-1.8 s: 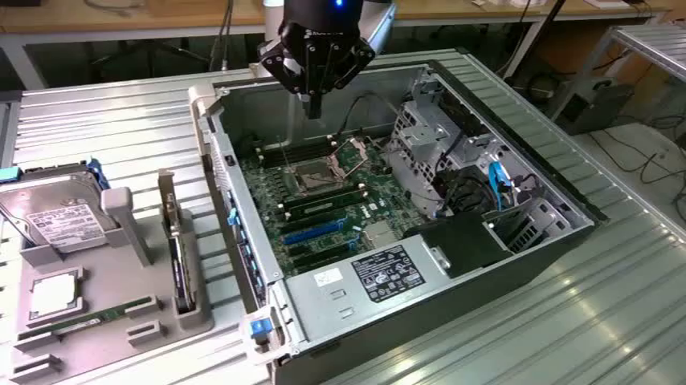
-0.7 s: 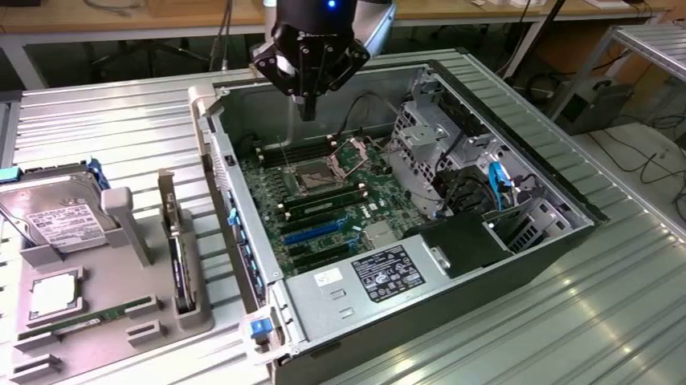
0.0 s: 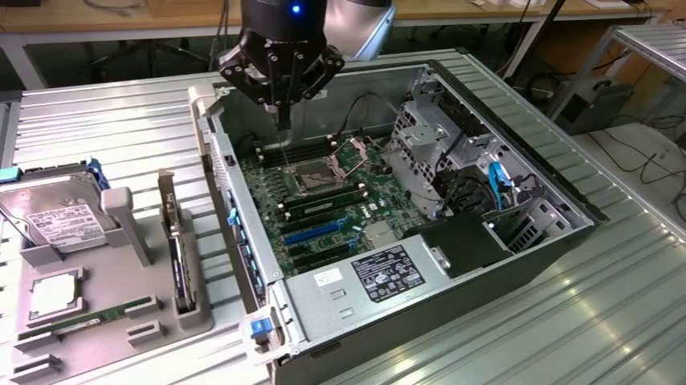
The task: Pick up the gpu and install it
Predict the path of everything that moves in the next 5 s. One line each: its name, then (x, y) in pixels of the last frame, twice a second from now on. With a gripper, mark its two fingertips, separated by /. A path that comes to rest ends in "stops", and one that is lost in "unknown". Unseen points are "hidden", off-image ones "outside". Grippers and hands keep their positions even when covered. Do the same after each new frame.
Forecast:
gripper: (280, 127)/(280, 127) (257, 135)/(257, 135) (236, 142)/(236, 142) (218, 150)/(217, 151) (197, 162)/(196, 162) (178, 172)/(178, 172) (161, 182)/(160, 182) (158, 186)/(157, 186) (158, 186)/(157, 186) (158, 186)/(157, 186) (167, 184)/(147, 187)

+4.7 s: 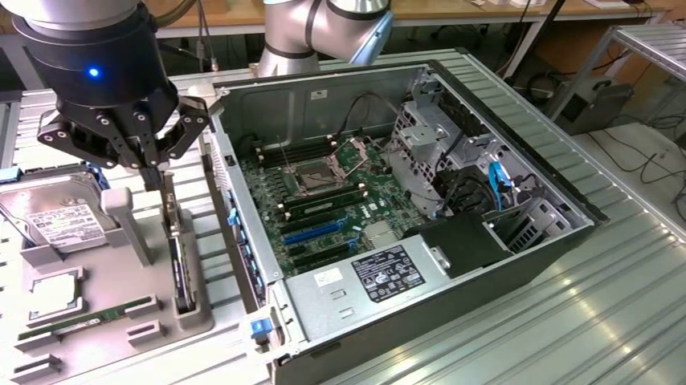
gripper: (158, 186)/(157, 186) (175, 184)/(140, 190) (176, 190)/(142, 196) (177, 202)/(144, 208) (179, 209)/(147, 215) (181, 214)/(149, 221) (182, 220)/(151, 226) (184, 226)/(153, 232) (185, 231)/(155, 237) (186, 235)/(157, 241) (188, 240)/(159, 246)

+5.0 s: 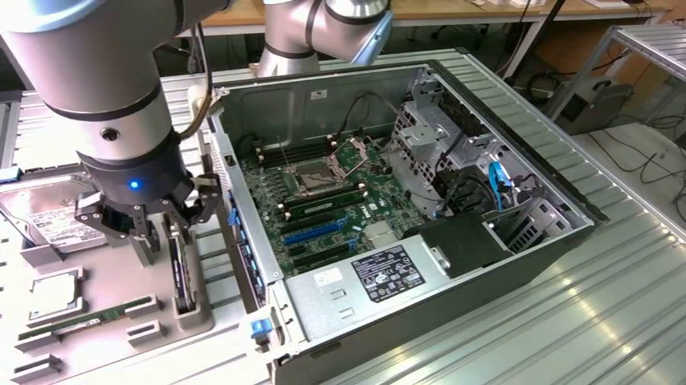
gripper: (188, 240)/(159, 246) (189, 244)/(161, 250) (190, 247)/(162, 253) (189, 251)/(161, 257) (189, 252)/(161, 258) (189, 253)/(162, 259) (189, 253)/(162, 259) (185, 255)/(167, 259) stops

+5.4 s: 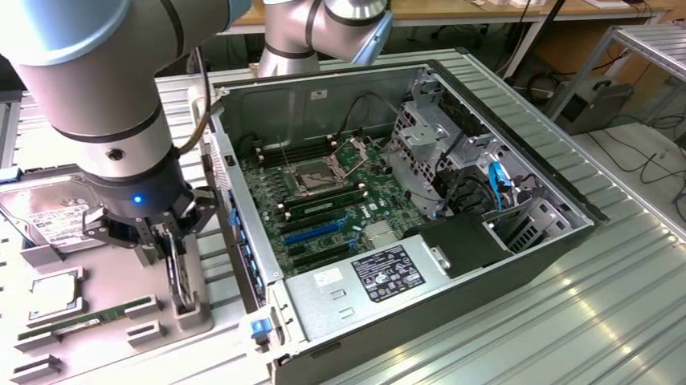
graphics card with metal bracket: (176, 252) (173, 247) (167, 237) (162, 227) (155, 212) (152, 201) (156, 189) (164, 176) (211, 165) (250, 159) (278, 157)
gripper: (180, 250)/(166, 254) (178, 244)/(163, 247) (174, 234)/(159, 238) (168, 218)/(152, 222) (164, 205)/(147, 208) (159, 189)/(141, 192) (156, 174)/(136, 177) (168, 161)/(148, 165) (217, 149)/(198, 152) (248, 143)/(230, 146) (280, 139)/(263, 142)

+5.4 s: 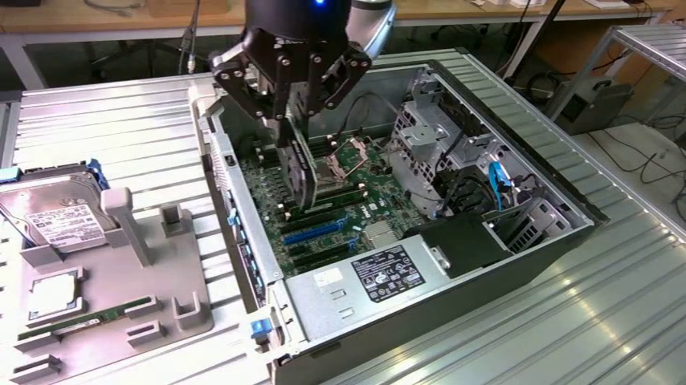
graphics card with metal bracket: (297, 155) (314, 155) (331, 155) (349, 154) (362, 154) stops
gripper: (297, 140)/(281, 143) (319, 142)/(304, 145) (336, 142)/(322, 144) (352, 141)/(339, 143) (366, 142)/(354, 144) stops

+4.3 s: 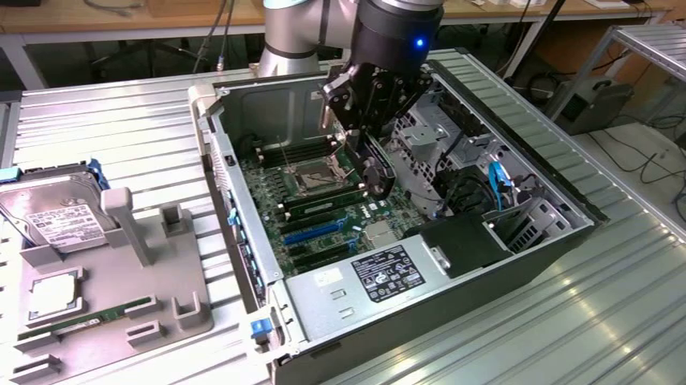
graphics card with metal bracket: (364, 156) (362, 155) (359, 154) (357, 153) (354, 153) (352, 152) (349, 152) (346, 153) stops

